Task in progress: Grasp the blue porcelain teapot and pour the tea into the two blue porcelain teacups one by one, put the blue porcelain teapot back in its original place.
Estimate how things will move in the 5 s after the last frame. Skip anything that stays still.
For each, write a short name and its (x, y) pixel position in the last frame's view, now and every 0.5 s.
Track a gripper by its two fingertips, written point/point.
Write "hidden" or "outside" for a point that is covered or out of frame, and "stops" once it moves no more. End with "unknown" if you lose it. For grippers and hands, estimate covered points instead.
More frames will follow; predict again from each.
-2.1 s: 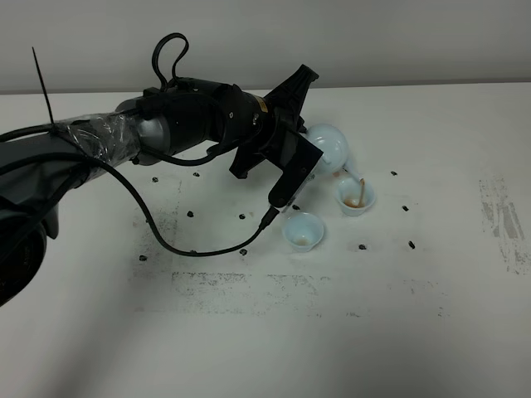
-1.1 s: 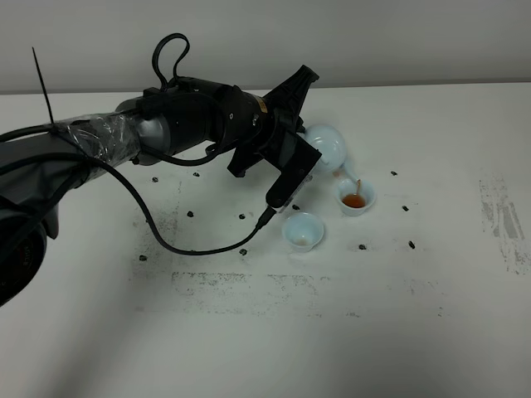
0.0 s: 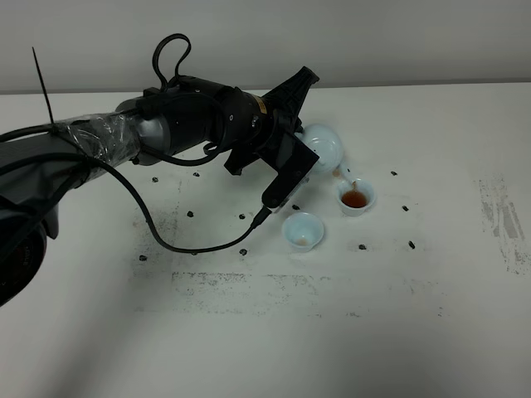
pale blue porcelain teapot: (320, 148) (320, 148) (319, 148) (319, 148) (319, 148) (320, 150) (330, 144) (338, 127) (326, 152) (319, 160) (313, 147)
black robot gripper: (303, 129)/(296, 138) (303, 129)/(296, 138) (302, 129)/(295, 138) (302, 129)/(295, 138) (302, 129)/(295, 138) (303, 130)/(296, 139) (307, 131)/(302, 141) (307, 128)/(308, 137) (296, 154)/(302, 162) (290, 161)/(297, 168) (284, 145)/(290, 153)

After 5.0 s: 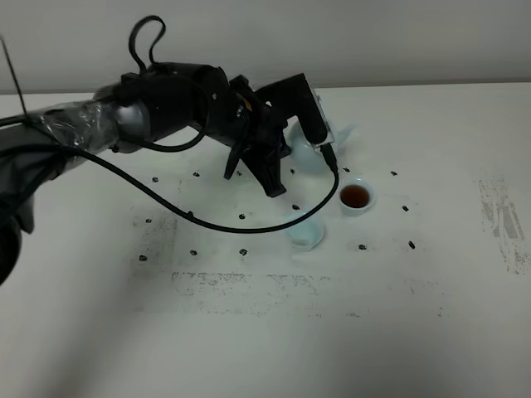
pale blue porcelain teapot: (313, 147) (269, 149) (265, 172) (265, 181) (264, 189) (268, 181) (274, 182) (275, 180) (275, 178) stops
black robot gripper: (284, 145)/(290, 153) (238, 150)/(244, 158) (236, 163)/(234, 173) (239, 165)/(235, 175) (243, 167)/(236, 177) (249, 160)/(241, 169) (256, 159)/(249, 167) (261, 157)/(252, 164) (261, 154)/(252, 161) stops

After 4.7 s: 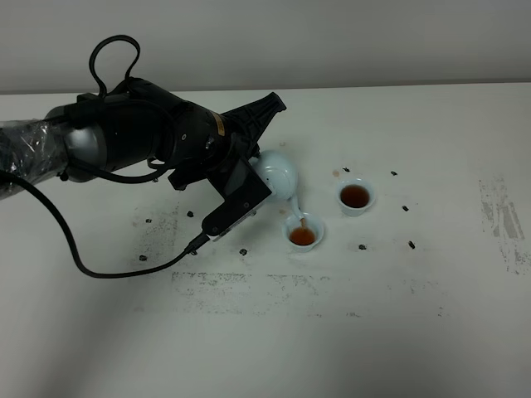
pale blue porcelain teapot: (274, 176) (275, 175) (276, 173) (276, 172) (275, 170) (275, 168) (275, 168) (278, 171) (270, 146) (251, 100) (231, 125)
black robot gripper: (260, 152)/(251, 159) (261, 151)/(253, 159) (263, 149)/(255, 157) (262, 148)/(254, 155) (263, 146)/(255, 153) (262, 144)/(254, 152) (262, 144)/(254, 152) (263, 148)/(255, 156) (247, 134)/(246, 142) (218, 105)/(226, 113) (201, 137)/(211, 143)

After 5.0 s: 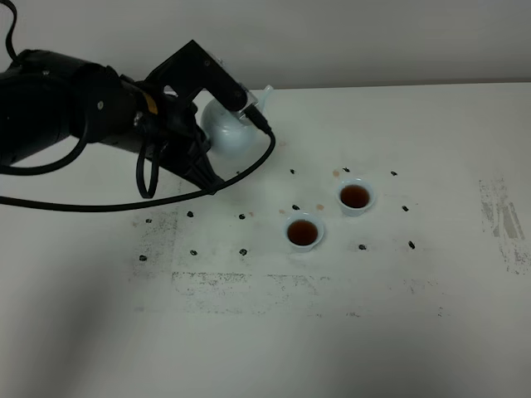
pale blue porcelain teapot: (230, 127) (206, 145) (225, 170) (236, 187) (236, 194) stops
black robot gripper: (200, 139)/(210, 146) (180, 160)/(190, 166) (200, 186)/(210, 191) (211, 203)/(221, 209) (211, 211)/(221, 217) (212, 216)/(222, 222) (213, 218)/(223, 223) (211, 219)/(224, 226) (201, 219)/(226, 232) (184, 228)/(217, 246) outside

